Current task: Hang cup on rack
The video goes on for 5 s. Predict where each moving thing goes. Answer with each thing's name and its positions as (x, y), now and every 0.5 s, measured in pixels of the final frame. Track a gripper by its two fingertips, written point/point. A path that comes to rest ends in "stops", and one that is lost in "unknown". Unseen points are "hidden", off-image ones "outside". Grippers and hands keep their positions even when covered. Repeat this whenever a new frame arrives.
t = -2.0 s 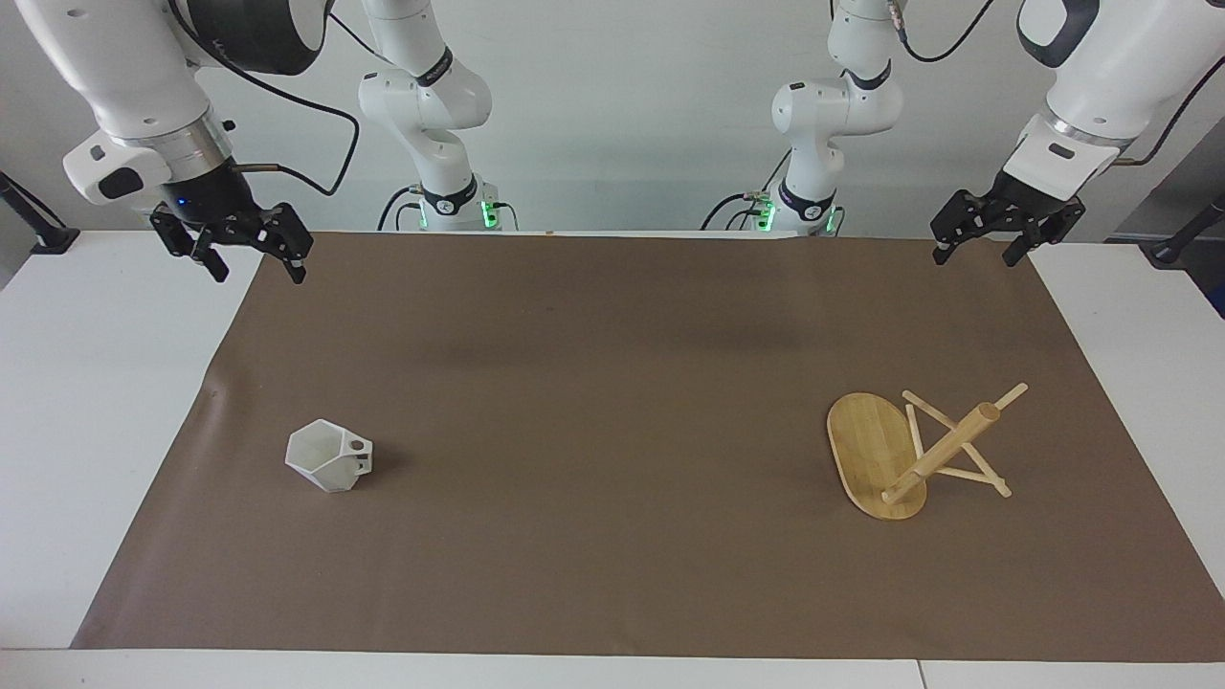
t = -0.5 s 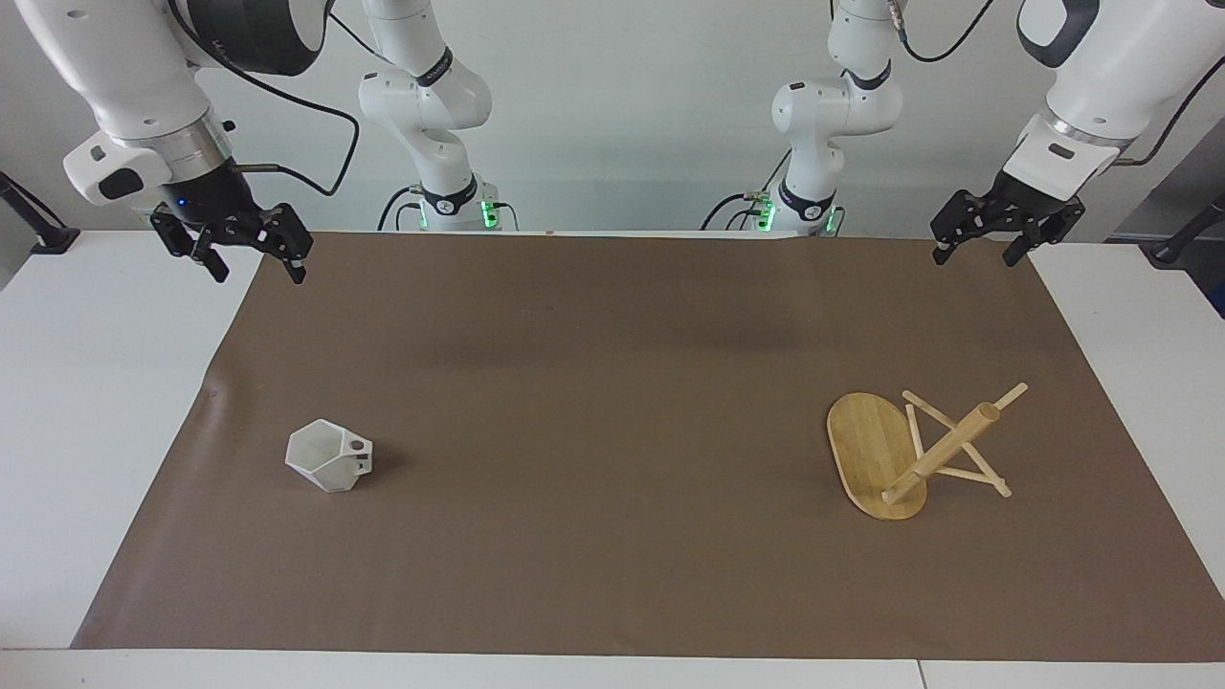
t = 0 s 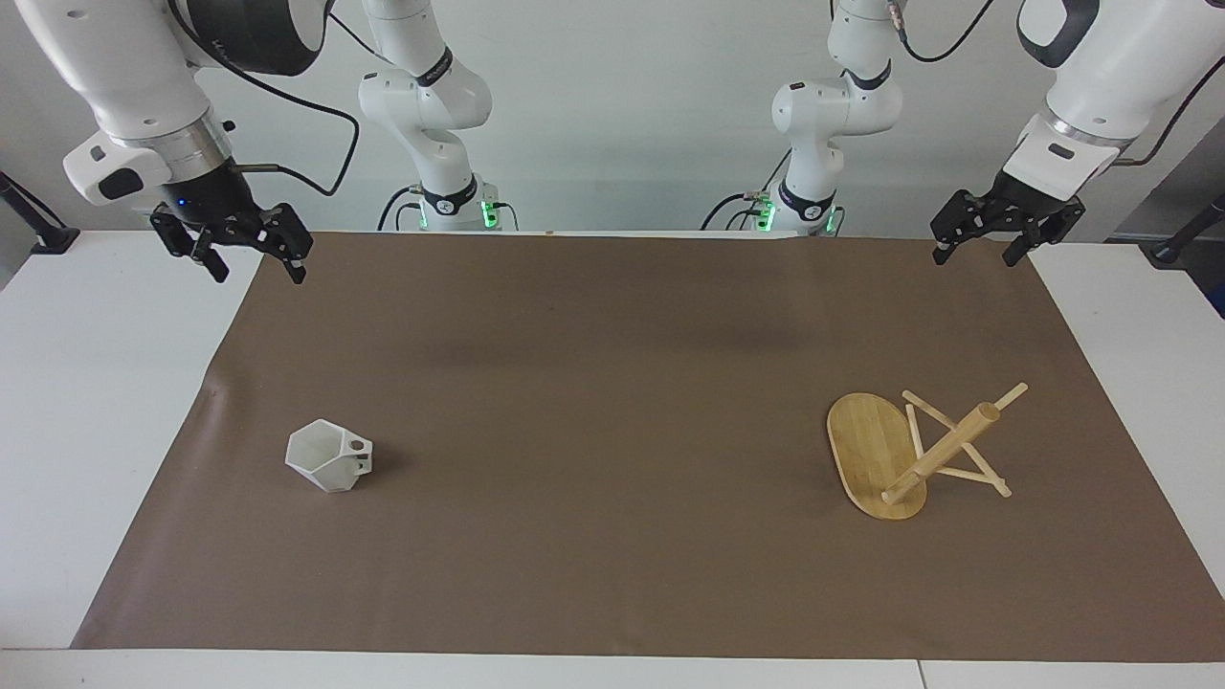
robot's right gripper: (226, 277)/(298, 279) (225, 281)/(297, 283) (229, 319)/(300, 320) (226, 371)/(297, 368) (237, 420)/(305, 418) (247, 442)/(312, 440) (254, 449)/(317, 447) (256, 449)/(317, 448) (271, 444)/(328, 444) (262, 447)/(319, 448) (271, 450)/(313, 451)

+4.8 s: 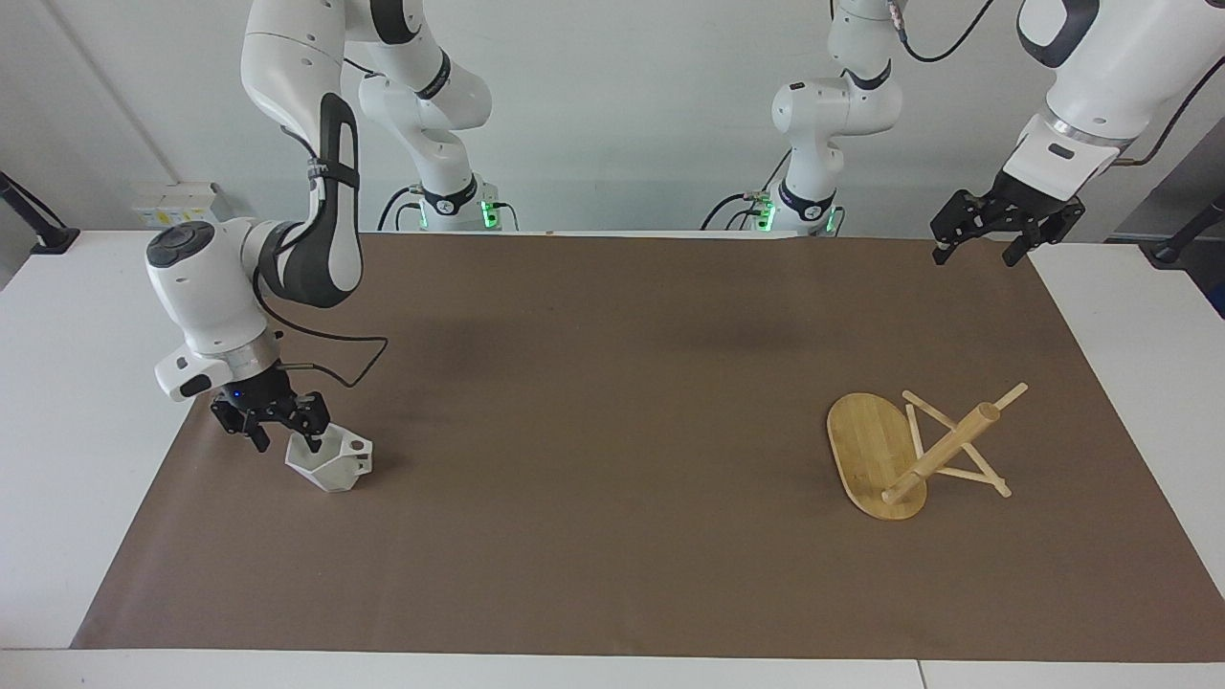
white hexagonal cup: (327, 455) (327, 455) (327, 456) (327, 455) (338, 439) (392, 393) (486, 348) (622, 302) (694, 282) (745, 276) (750, 276)
robot's left gripper: (942, 259)/(1007, 259) (942, 259)/(1007, 259) (942, 259)/(1007, 259) (940, 259)/(1005, 259) (942, 258)/(1008, 258) (917, 267)/(969, 256) (864, 306)/(878, 276) (821, 322)/(807, 284) (761, 324)/(738, 281) stops
robot's right gripper: (266, 449)/(316, 449) (279, 452)/(307, 452) (289, 453)/(298, 453) (292, 453)/(295, 453) (296, 438)/(299, 438) (354, 393)/(357, 393) (451, 347)/(453, 346) (582, 303)/(584, 302) (650, 283)/(652, 282) (703, 280)/(705, 279) (708, 280)/(710, 279)

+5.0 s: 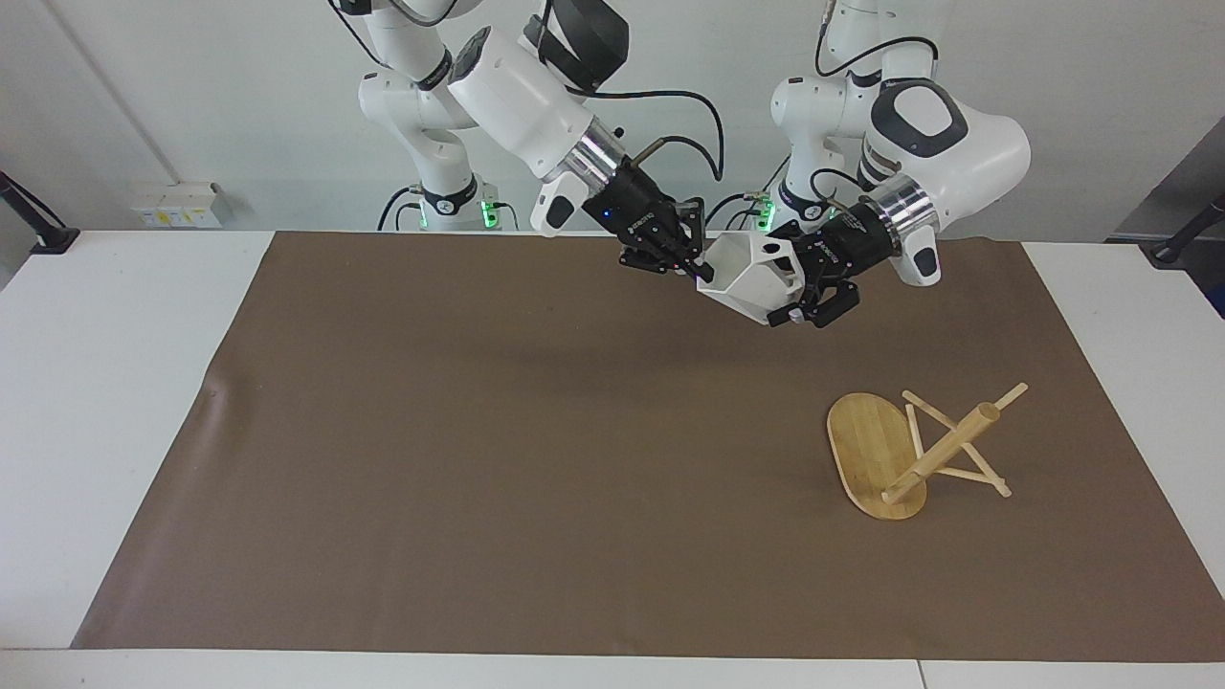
white hexagonal cup: (750, 276) (748, 276) (745, 277) (750, 291) (772, 328) (804, 374) (832, 394) (858, 402) (867, 408) (877, 415) (888, 421)
robot's left gripper: (770, 323)/(741, 283) (767, 322)/(740, 286) (763, 322)/(736, 285) (768, 328)/(742, 290) (797, 358)/(765, 321) (838, 396)/(796, 365) (857, 409)/(812, 382) (888, 413)/(841, 388) (891, 417)/(844, 393) (901, 423)/(852, 400) (907, 426)/(858, 405)
robot's right gripper: (708, 281)/(710, 279) (707, 282)/(710, 280) (693, 287)/(721, 272) (656, 302)/(707, 274) (633, 308)/(687, 279) (534, 352)/(588, 334) (412, 380)/(476, 366) (295, 366)/(364, 348) (248, 339)/(313, 327) (226, 314)/(297, 306) (236, 285)/(306, 275)

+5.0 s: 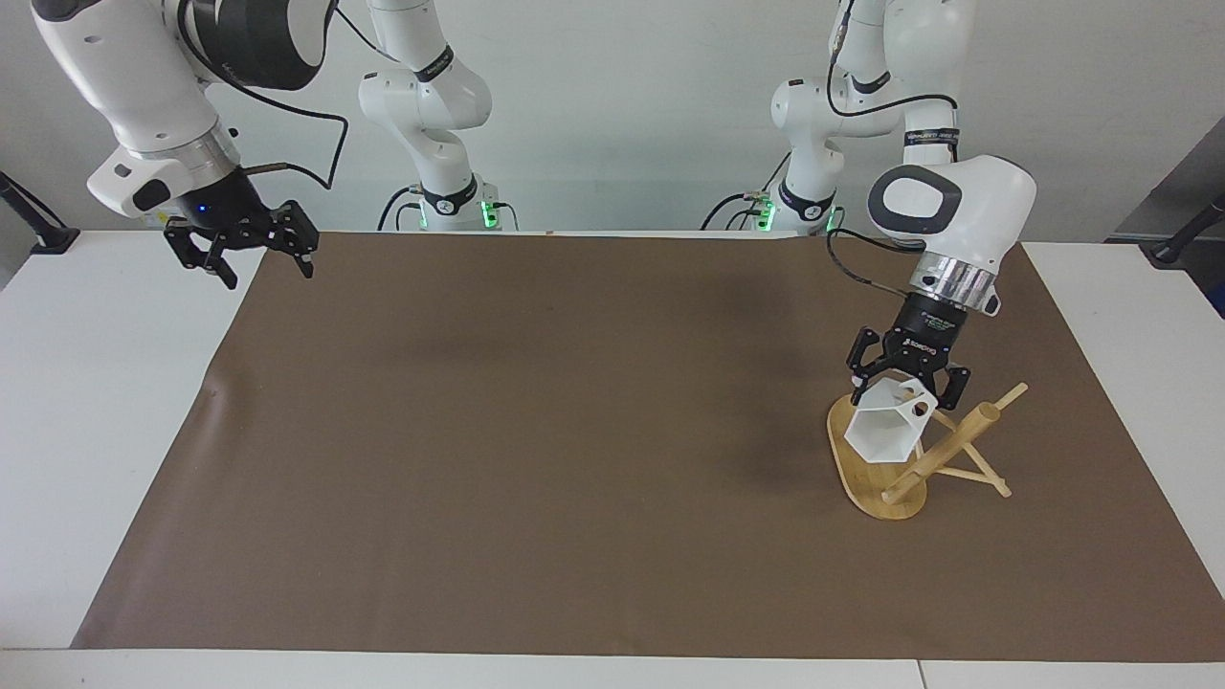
white hexagonal cup: (888, 421) (895, 423) (899, 424) (903, 428) (908, 436) stops
robot's left gripper: (907, 426)/(858, 405) (913, 427)/(864, 408) (915, 428)/(865, 409) (918, 428)/(869, 409) (931, 427)/(869, 404) (940, 427)/(878, 404) (958, 416)/(899, 391) (984, 378)/(923, 347) (987, 354)/(926, 321) (967, 345)/(920, 305) (946, 322)/(936, 283)
robot's right gripper: (236, 284)/(307, 274) (249, 268)/(320, 260) (256, 267)/(327, 261) (254, 265)/(323, 262) stops

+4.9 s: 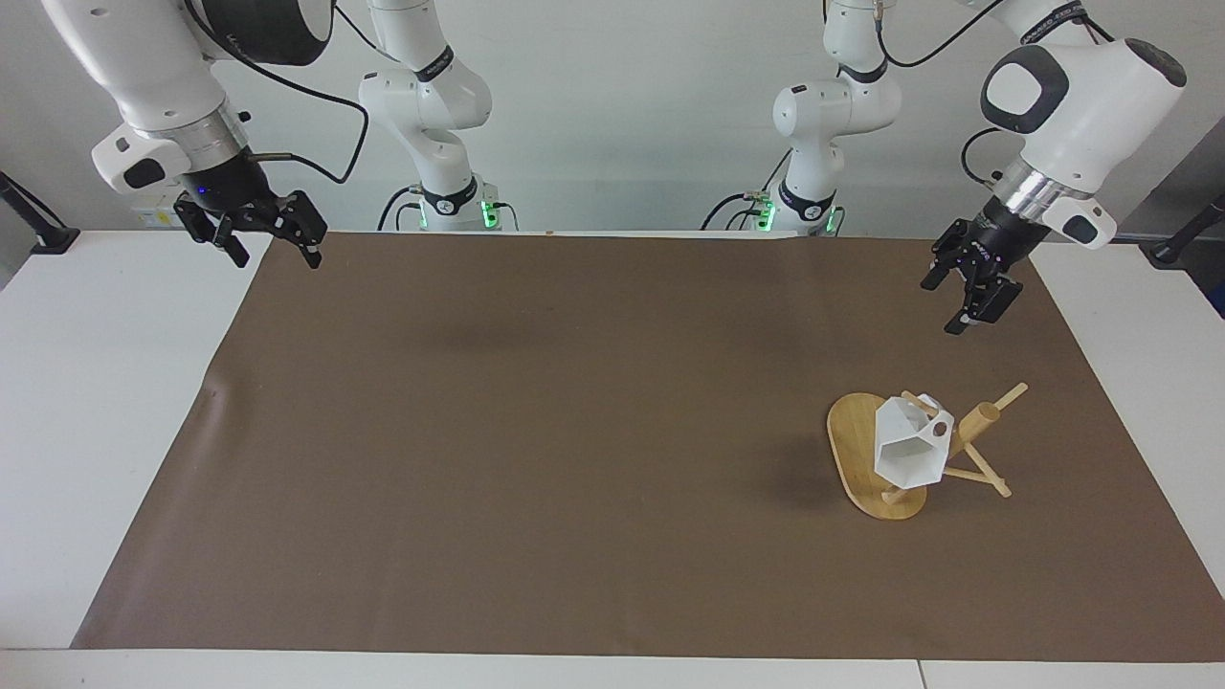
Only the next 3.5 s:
robot's left gripper: (952, 329)/(930, 288) (940, 310)/(954, 277) (931, 288)/(979, 269) (921, 280)/(982, 269) (934, 269)/(995, 262) (925, 274)/(986, 268) (928, 271)/(993, 269) (934, 263)/(1000, 262)

